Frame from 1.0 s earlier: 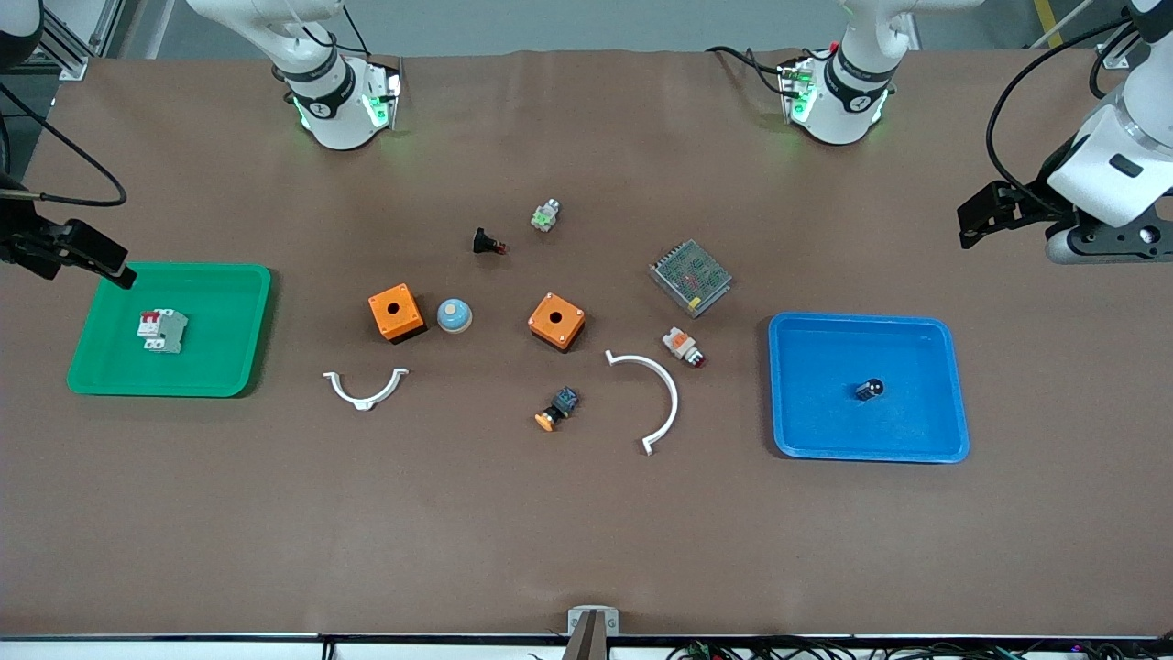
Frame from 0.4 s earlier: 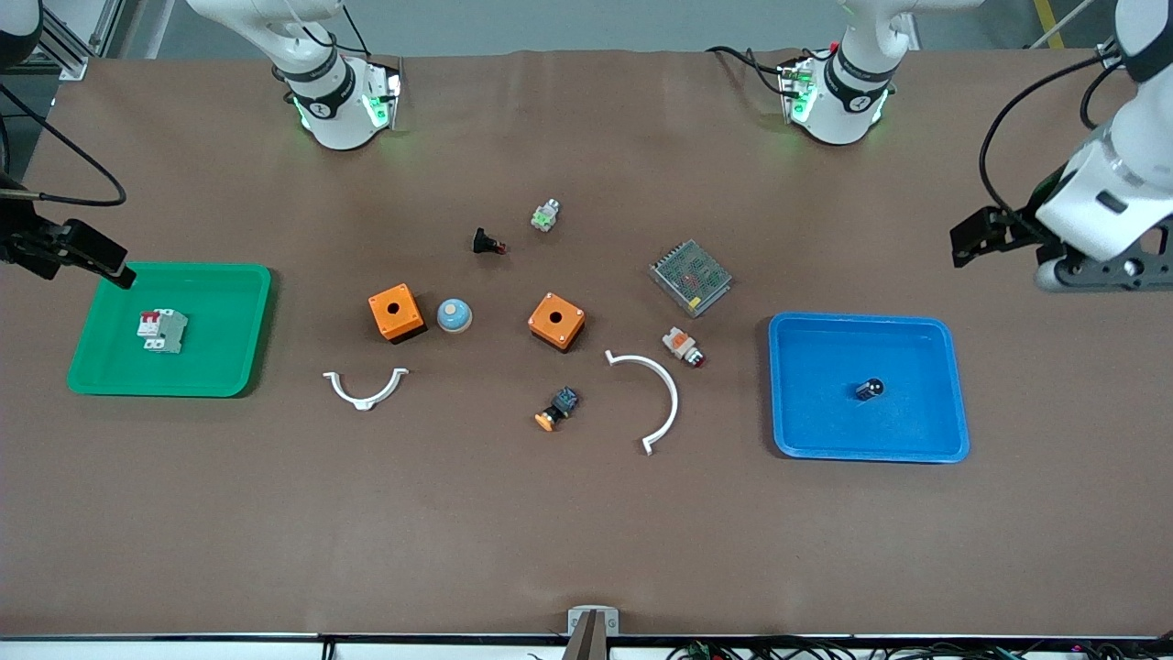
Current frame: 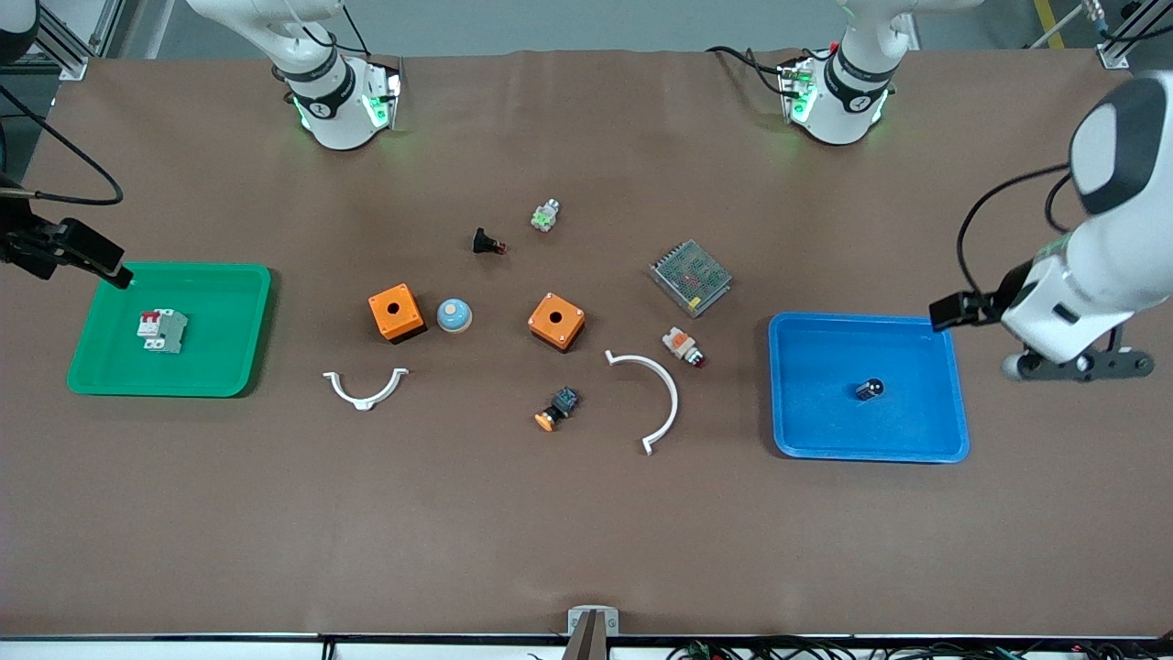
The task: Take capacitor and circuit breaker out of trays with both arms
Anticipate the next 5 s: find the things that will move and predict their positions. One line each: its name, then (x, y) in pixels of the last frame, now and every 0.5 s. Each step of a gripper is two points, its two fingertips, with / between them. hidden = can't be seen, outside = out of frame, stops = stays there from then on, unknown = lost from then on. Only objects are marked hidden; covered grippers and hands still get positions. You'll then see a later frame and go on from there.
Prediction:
white circuit breaker with red switch: (161, 330) (161, 330) (161, 330) (161, 330) (161, 330) (162, 330) (163, 330) (163, 330) (157, 327) (266, 351) (377, 381)
robot's left gripper: (937, 324)/(1007, 322) (886, 381)/(943, 378) (862, 389)/(907, 387) (854, 387)/(887, 385) (860, 388)/(877, 387) (858, 383)/(876, 382) (749, 343)/(768, 340) (674, 317)/(691, 311) (640, 317)/(655, 311) (622, 313)/(637, 306) (607, 321)/(640, 306)
robot's right gripper: (55, 273)/(125, 282) (60, 280)/(130, 290) (67, 287)/(137, 300) (57, 315)/(116, 317) (96, 336)/(147, 336) (115, 326)/(162, 324) (128, 327)/(169, 325) (147, 328)/(166, 327) (137, 326)/(158, 325) (236, 356)/(259, 358) (374, 381)/(395, 384)

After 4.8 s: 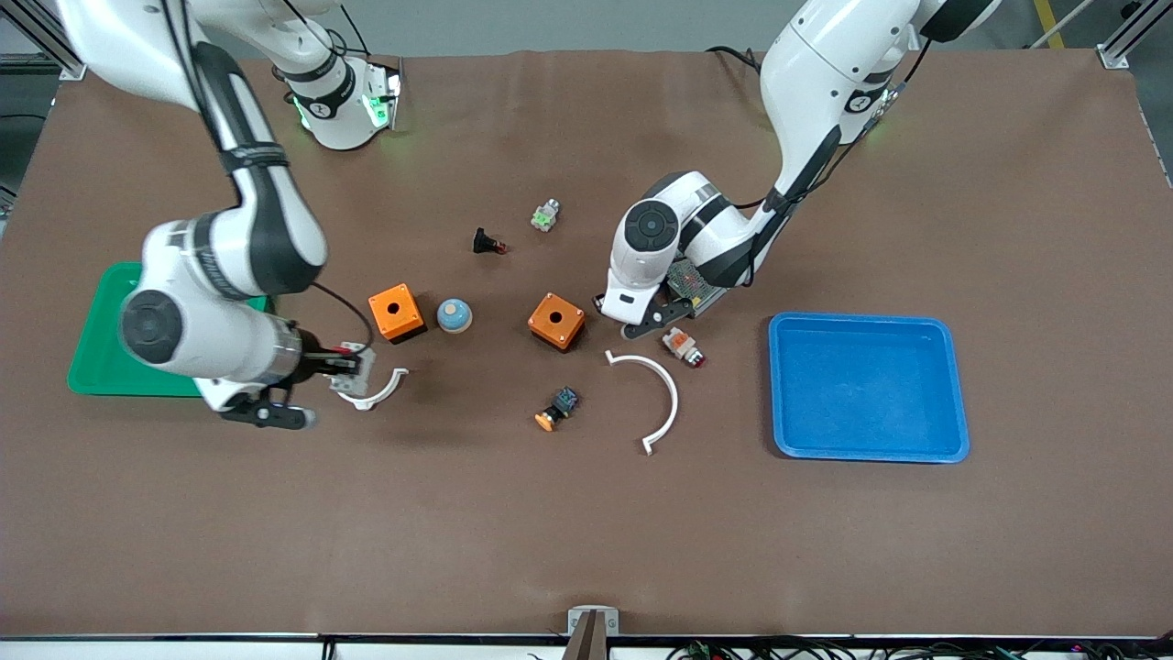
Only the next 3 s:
white circuit breaker with red switch: (352, 368) (412, 399) (422, 405) stops
robot's left gripper: (613, 310)/(634, 300) (634, 358)/(682, 337) (798, 387)/(866, 370) (943, 286)/(1025, 278) (982, 250)/(1063, 244) (963, 240)/(1043, 236) (952, 231)/(1031, 228)
robot's right gripper: (333, 365)/(355, 368) (399, 396)/(420, 399) (405, 400)/(430, 403) (358, 361)/(410, 367) (191, 257)/(252, 263) (105, 239)/(171, 240) (53, 213)/(127, 215)

